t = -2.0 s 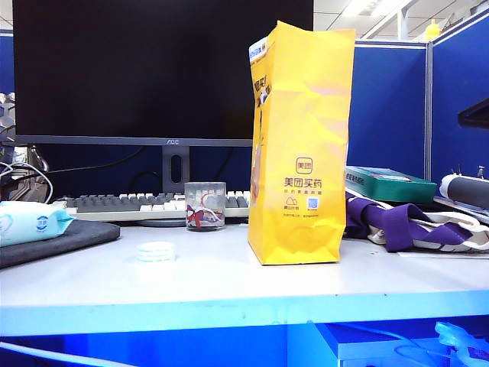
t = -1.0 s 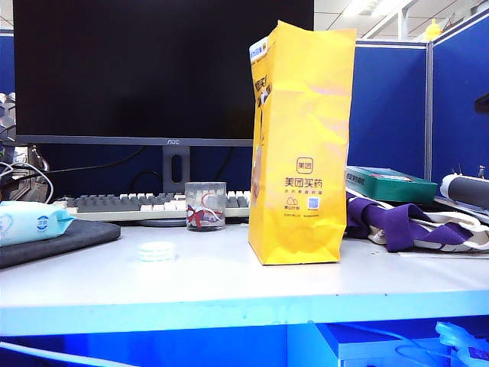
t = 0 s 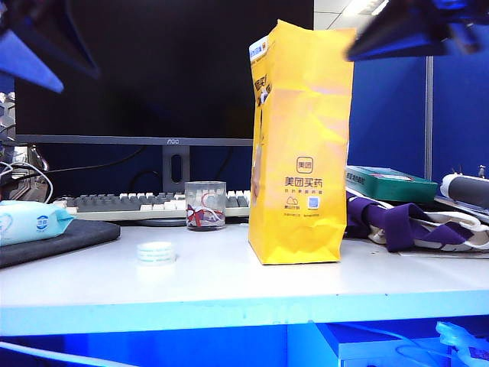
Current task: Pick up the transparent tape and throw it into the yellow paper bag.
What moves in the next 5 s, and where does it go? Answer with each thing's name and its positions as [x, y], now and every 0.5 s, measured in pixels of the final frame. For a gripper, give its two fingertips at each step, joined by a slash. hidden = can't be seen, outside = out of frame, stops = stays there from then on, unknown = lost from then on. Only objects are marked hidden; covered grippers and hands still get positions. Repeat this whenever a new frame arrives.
transparent tape roll: [156, 253] [156, 253] [156, 253] [156, 253] [156, 253] [156, 253] [152, 253] [144, 251] [162, 174] [189, 86] [227, 12]
robot's left gripper: [65, 87]/[98, 73] [98, 157]/[127, 150] [118, 204]/[145, 205] [133, 224]/[159, 227] [140, 246]/[166, 256] [151, 251]/[179, 262] [154, 251]/[174, 260] [146, 248]/[163, 256] [167, 174]/[184, 179] [196, 73]/[213, 71] [230, 20]/[246, 10]
robot's right gripper: [347, 63]/[347, 63] [325, 66]/[325, 66] [334, 90]/[334, 90] [334, 93]/[334, 93] [332, 91]/[332, 91] [331, 93]/[331, 93] [331, 95]/[331, 95] [329, 97]/[329, 97] [328, 96]/[328, 96] [334, 102]/[334, 102] [315, 27]/[315, 27]

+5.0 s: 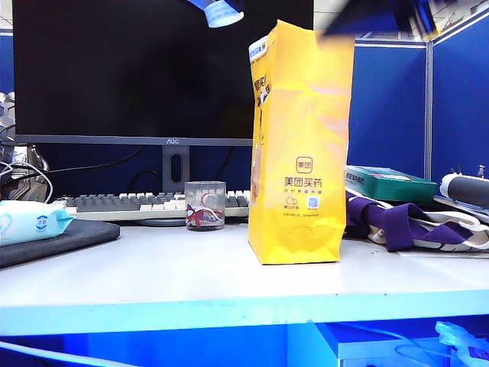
transparent tape roll: [224, 13] [258, 0] hidden [297, 19] hidden hidden hidden hidden hidden hidden hidden
robot's left gripper: [228, 20]/[244, 10] [265, 1]/outside outside [298, 21]/[317, 13] [290, 26]/[323, 10] outside outside outside outside outside/[3, 11] outside/[6, 90]
robot's right gripper: [317, 40]/[317, 40] outside outside outside outside outside outside outside outside outside [482, 58]/[482, 58]

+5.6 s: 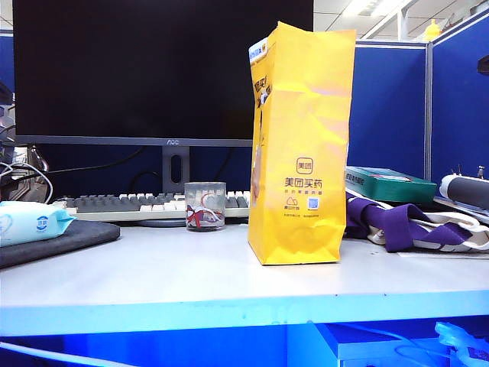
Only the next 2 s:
robot's left gripper: outside/[10, 99] outside/[5, 89] outside outside outside
robot's right gripper: [481, 74]/[481, 74] [485, 68]/[485, 68] [487, 63]/[487, 63] [487, 69]/[487, 69] [487, 69]/[487, 69]

